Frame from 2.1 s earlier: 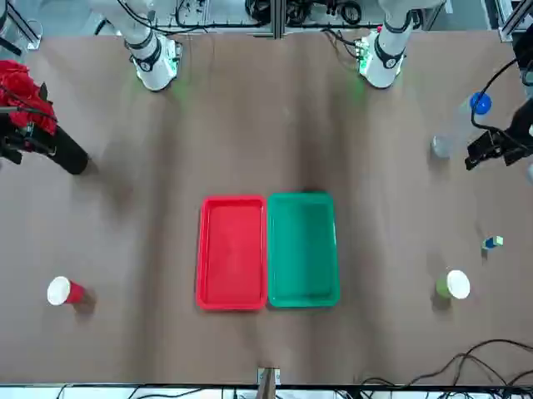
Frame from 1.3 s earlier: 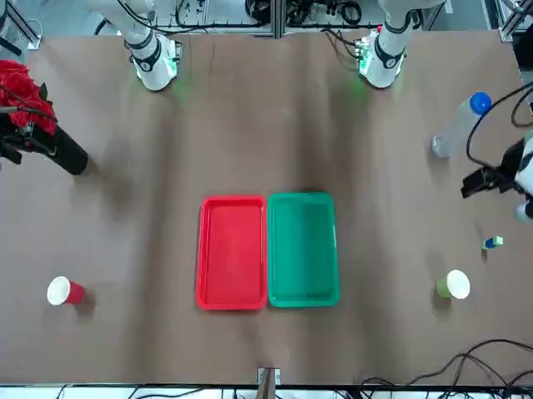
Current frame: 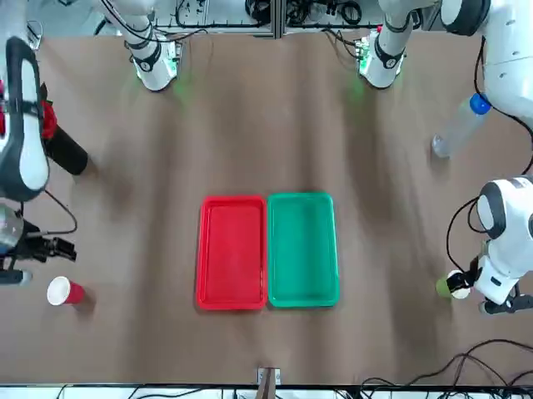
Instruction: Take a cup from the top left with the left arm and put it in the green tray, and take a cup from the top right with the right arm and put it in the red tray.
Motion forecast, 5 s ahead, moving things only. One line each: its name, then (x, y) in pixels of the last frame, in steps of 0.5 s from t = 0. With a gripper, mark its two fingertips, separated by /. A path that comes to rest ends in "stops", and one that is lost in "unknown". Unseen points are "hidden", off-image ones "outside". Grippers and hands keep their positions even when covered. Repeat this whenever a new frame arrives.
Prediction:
red paper cup: (66, 292) (66, 292) (66, 292) (66, 292) (66, 292) (65, 294) (64, 299) (68, 298) (93, 280) (120, 261) hidden
left gripper: (75, 259)/(73, 247) (84, 281)/(84, 268) (80, 289)/(81, 274) (79, 293)/(79, 277) (80, 295)/(81, 277) (80, 296)/(81, 277) (77, 298)/(78, 277) (75, 295)/(78, 275) (97, 279)/(98, 263) (125, 261)/(125, 248) (180, 232)/(180, 217)
right gripper: (451, 292)/(448, 280) (450, 294)/(446, 282) (445, 291)/(442, 279) (444, 289)/(440, 277) (444, 288)/(440, 276) (425, 283)/(421, 272) (376, 274)/(371, 264) (339, 272)/(335, 263) (305, 259)/(301, 249) (297, 254)/(291, 244) (297, 256)/(292, 245)

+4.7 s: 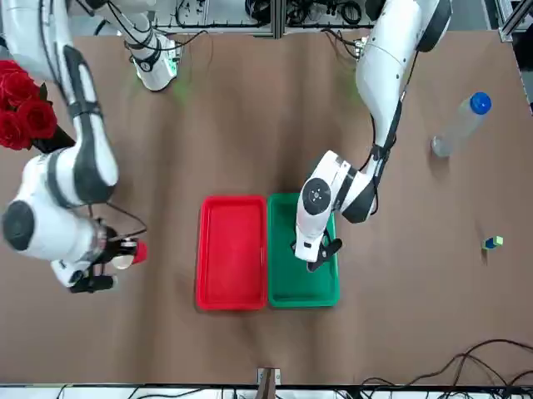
red paper cup: (129, 254) hidden hidden hidden hidden hidden hidden hidden (234, 251) stops
left gripper: (136, 254)/(136, 241) (209, 217)/(210, 201) (267, 193)/(269, 175) (244, 214)/(248, 198) (242, 223)/(245, 208) (245, 233)/(248, 218) (243, 244)/(247, 229) (242, 248)/(247, 233) (243, 250)/(247, 233) (233, 249)/(234, 233) (208, 241)/(208, 224)
right gripper: (297, 254)/(291, 244) (297, 257)/(293, 246) (308, 259)/(304, 246) (355, 258)/(350, 246) (383, 249)/(378, 237) (414, 219)/(410, 202) (439, 184)/(436, 164) (441, 176)/(440, 156) (445, 181)/(444, 162) stops

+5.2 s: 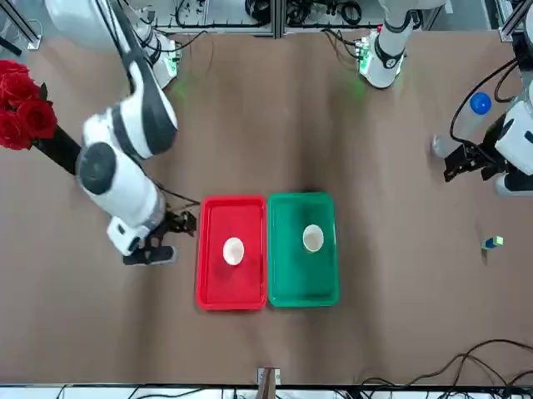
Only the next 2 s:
left gripper: (193, 235)/(194, 218) (149, 216)/(148, 195) (95, 201)/(92, 181) (59, 193)/(56, 175) (52, 187)/(50, 170)
right gripper: (446, 181)/(446, 162) (448, 182)/(446, 163) (454, 183)/(454, 164) stops

